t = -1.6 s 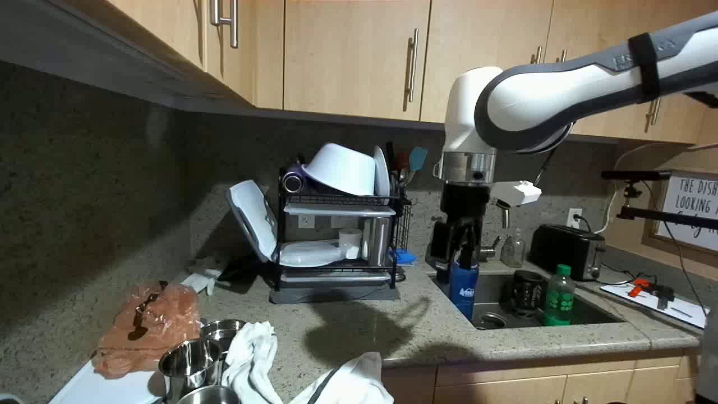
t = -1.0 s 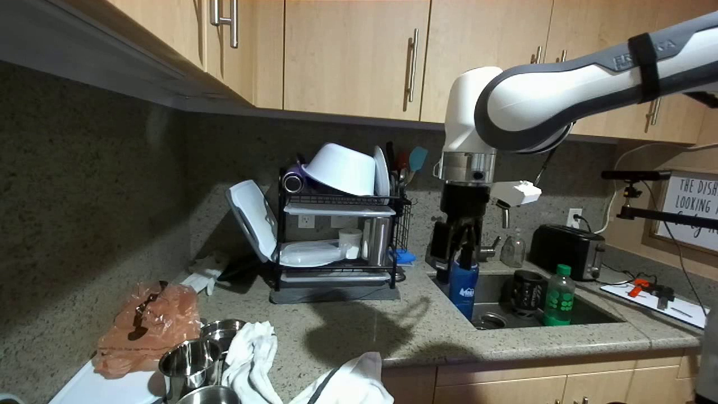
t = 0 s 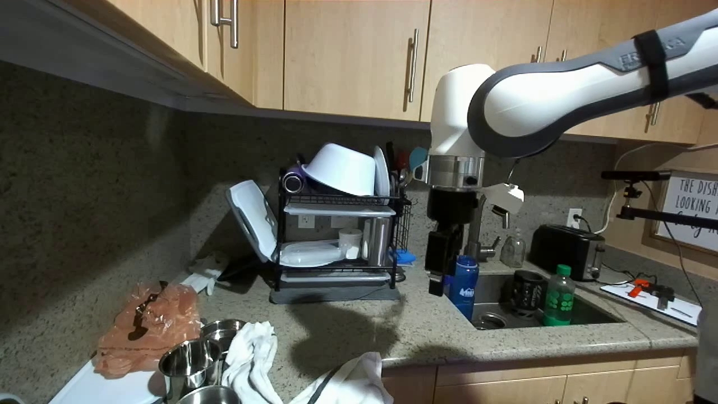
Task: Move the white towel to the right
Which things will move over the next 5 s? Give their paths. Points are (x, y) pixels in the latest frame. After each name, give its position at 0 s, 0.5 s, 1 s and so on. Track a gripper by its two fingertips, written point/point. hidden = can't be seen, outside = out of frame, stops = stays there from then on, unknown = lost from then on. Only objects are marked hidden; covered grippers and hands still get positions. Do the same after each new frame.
gripper: (446, 274)/(434, 292) (413, 273)/(394, 282) (367, 281)/(343, 284) (354, 297)/(329, 305) (348, 300)/(323, 309) (325, 317)/(296, 332) (316, 334)/(287, 351) (308, 333)/(277, 345) (292, 351)/(259, 364) (280, 368)/(247, 385) (268, 379)/(250, 389)

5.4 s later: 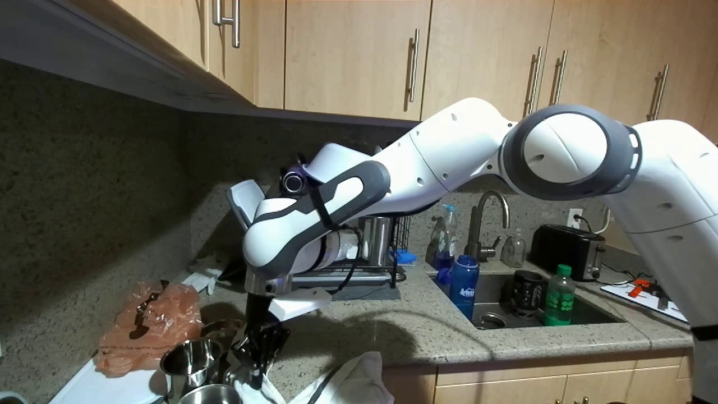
white towel: (305, 383) (304, 381) (302, 379) (302, 377) (301, 375) (298, 373) (297, 373) (297, 374) (300, 371) (308, 364) (314, 361)
gripper: (259, 384)/(257, 385) (248, 368)/(247, 369) (257, 347)/(256, 347) (277, 338)/(276, 338) (295, 328)/(295, 328) (305, 321)/(304, 321) (316, 324)/(315, 324) (312, 324)/(311, 324) (314, 319)/(313, 319) (329, 310)/(328, 310) (340, 311)/(340, 310)

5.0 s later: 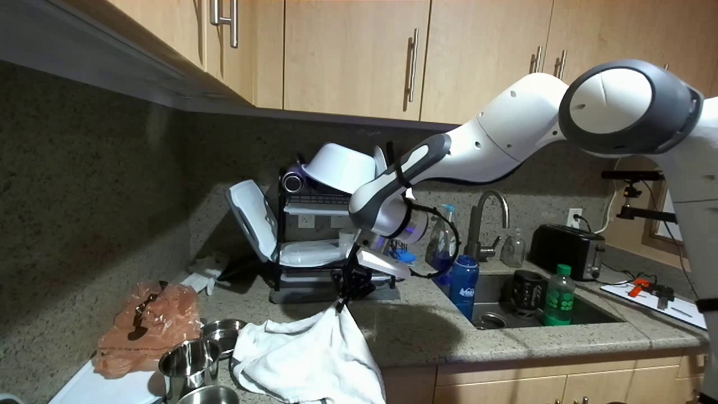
white towel: (314, 361) (320, 358) (323, 357) (326, 356) (330, 351) (335, 341) (340, 336) (348, 331) stops
gripper: (340, 311)/(340, 310) (350, 307)/(350, 307) (356, 307)/(355, 306) (357, 309)/(356, 309) (341, 291)/(340, 290) (339, 273)/(338, 273) (345, 272)/(344, 272) (355, 268)/(355, 268) (362, 268)/(362, 268) (367, 273)/(363, 269) (363, 282)/(348, 267)

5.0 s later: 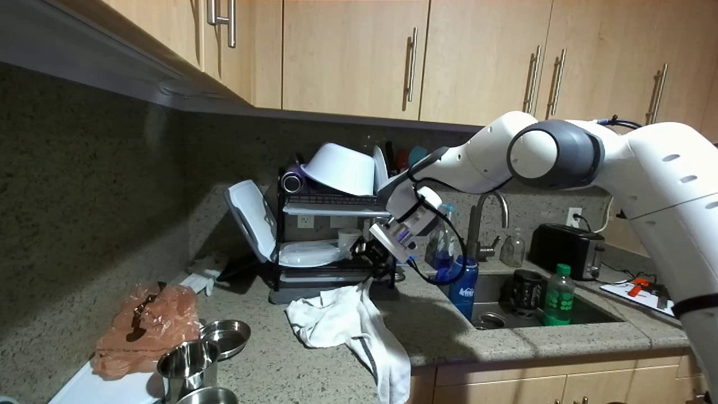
gripper: (363, 282)/(348, 267) (354, 305)/(327, 290) (380, 311)/(349, 300) (410, 332)/(375, 324) (424, 350)/(389, 343) (431, 348)/(396, 342) (421, 341)/(388, 334) (408, 338)/(379, 332) (395, 340)/(384, 337) (388, 338)/(388, 338) (388, 333)/(387, 332)

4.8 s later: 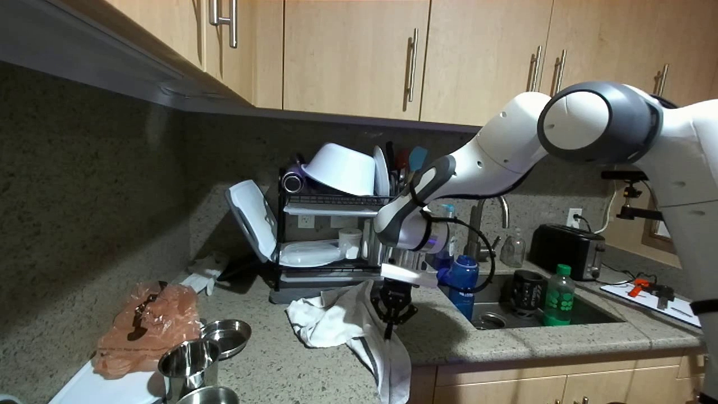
white towel: (352, 331) (359, 332) (366, 333) (368, 334) (372, 334) (370, 330) (366, 326) (371, 330) (389, 325) (395, 323) (396, 323)
gripper: (388, 337)/(387, 337) (393, 323)/(393, 323) (402, 315)/(402, 315) (405, 314)/(405, 314) (410, 309)/(410, 309) (397, 301)/(397, 300) (388, 286)/(388, 285) (406, 306)/(406, 306) (441, 298)/(440, 298) (447, 293)/(447, 293) (447, 293)/(447, 292)

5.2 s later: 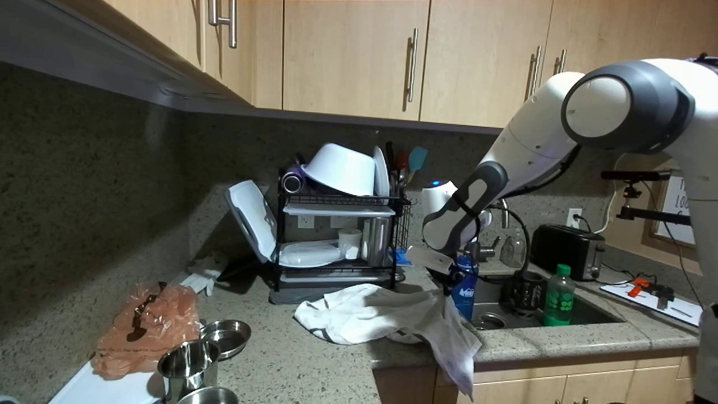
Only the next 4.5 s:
gripper: (447, 293)/(447, 292) (446, 297)/(438, 294) (446, 296)/(424, 287) (436, 290)/(410, 280) (433, 287)/(404, 276) (429, 292)/(399, 282) (430, 304)/(399, 296) (431, 319)/(400, 314) (428, 326)/(398, 322) (424, 326)/(393, 323)

